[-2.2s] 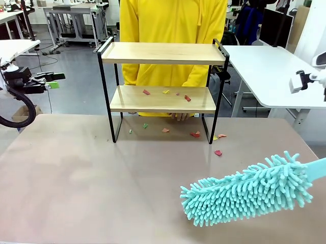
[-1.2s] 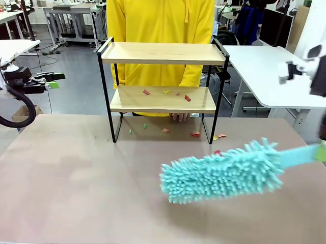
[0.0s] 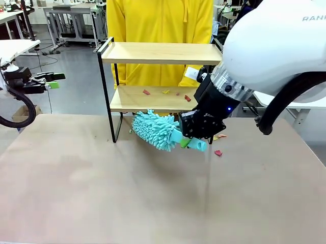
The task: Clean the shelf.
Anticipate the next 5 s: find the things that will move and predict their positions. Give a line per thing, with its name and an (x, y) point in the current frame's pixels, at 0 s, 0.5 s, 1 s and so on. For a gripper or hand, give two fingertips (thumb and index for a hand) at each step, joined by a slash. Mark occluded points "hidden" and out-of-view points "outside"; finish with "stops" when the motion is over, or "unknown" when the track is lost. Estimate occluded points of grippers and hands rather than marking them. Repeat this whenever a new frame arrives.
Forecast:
turquoise microfiber duster: (165, 133) (161, 134) (142, 134) (139, 131) (135, 131) (137, 134) (145, 135) (180, 135) (211, 134) (207, 136) (194, 138)
robot's right gripper: (186, 146)/(183, 146) (181, 148)/(177, 148) (150, 151)/(146, 151) (138, 146)/(134, 146) (133, 148)/(129, 148) (133, 153)/(130, 152) (140, 154)/(136, 153) (179, 154)/(176, 154) (215, 152)/(211, 151) (213, 156)/(210, 156) (204, 155)/(200, 156)

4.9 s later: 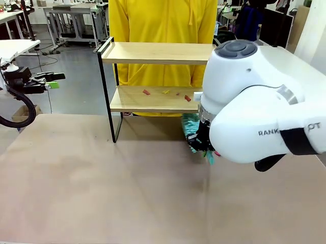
turquoise microfiber duster: (198, 135) (181, 148) (209, 163) (232, 168) stops
hand on the right: outside outside outside outside outside outside (173, 80)/(178, 81) (176, 87)/(179, 89) (175, 84)/(179, 88) (174, 82)/(179, 86) (175, 84)/(180, 88)
robot's right gripper: (207, 155)/(204, 155) (210, 160)/(206, 161) (259, 163)/(257, 165) (295, 153)/(294, 156) stops

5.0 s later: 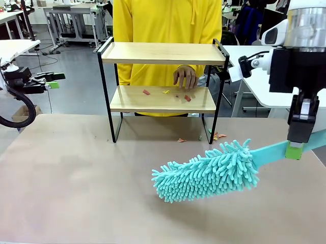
turquoise microfiber duster: (233, 168) (233, 168) (196, 134) (159, 107) (147, 100) (140, 95) (128, 88) (126, 93) (126, 94) (167, 95) (212, 98)
robot's right gripper: (293, 154)/(293, 157) (293, 154)/(293, 157) (249, 137)/(246, 139) (176, 111)/(171, 111) (164, 112)/(159, 111) (149, 108)/(144, 107) (131, 104)/(126, 103) (121, 111)/(117, 110) (121, 114)/(117, 113) (151, 117)/(147, 116) (211, 120)/(207, 119)

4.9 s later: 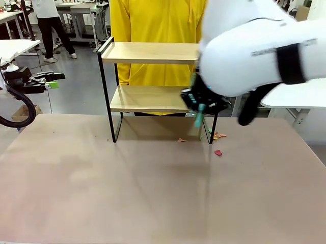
turquoise microfiber duster: (199, 97) (215, 98) (202, 98) (195, 120) (218, 158) (240, 171) (246, 172) (239, 167) (209, 145) (179, 123) (177, 124)
robot's left gripper: (59, 85)/(65, 76) (59, 85)/(65, 76) (59, 85)/(65, 76) (59, 85)/(65, 76) (59, 85)/(65, 76) (59, 85)/(65, 76) (59, 85)/(65, 76) (59, 87)/(65, 78) (56, 110)/(57, 98) (68, 123)/(67, 111) (75, 124)/(73, 112)
robot's right gripper: (200, 120)/(196, 119) (218, 119)/(215, 117) (212, 117)/(208, 116) (209, 122)/(205, 122) (273, 159)/(271, 160) (315, 156)/(315, 158) (315, 157)/(315, 159) (310, 153)/(310, 155) (266, 120)/(266, 122) (234, 118)/(235, 120) (231, 120)/(232, 122)

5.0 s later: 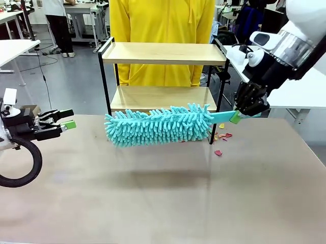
turquoise microfiber duster: (177, 124) (177, 124) (177, 124) (177, 124) (178, 125) (179, 126) (179, 127) (180, 127) (181, 127) (182, 128) (125, 43)
robot's left gripper: (75, 124)/(73, 112) (93, 133)/(93, 120) (108, 137)/(112, 125) (118, 143)/(124, 129) (137, 144)/(142, 135) (139, 143)/(143, 137) (139, 138)/(141, 135) (139, 138)/(141, 135) (140, 139)/(141, 136) (140, 138)/(141, 135) (112, 72)/(112, 70)
robot's right gripper: (231, 120)/(232, 122) (231, 119)/(232, 122) (231, 119)/(232, 122) (231, 119)/(232, 122) (232, 119)/(233, 122) (232, 120)/(234, 122) (232, 121)/(234, 123) (233, 109)/(240, 122) (263, 80)/(268, 91) (291, 78)/(294, 88) (287, 78)/(290, 88)

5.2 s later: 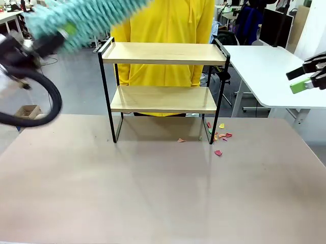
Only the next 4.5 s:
turquoise microfiber duster: (102, 9) hidden (15, 21) (25, 62) (25, 71) (25, 70) (29, 71) (31, 72) (32, 74) (34, 77)
hand on the left: outside outside outside outside outside (77, 93)/(87, 102) (47, 60)/(61, 74) (41, 54)/(58, 70) (45, 55)/(62, 70) (50, 56)/(66, 72)
robot's left gripper: (80, 28)/(80, 27) outside outside (4, 75)/outside (6, 81)/(1, 81) (5, 80)/outside (6, 80)/(0, 80) (12, 82)/outside outside outside

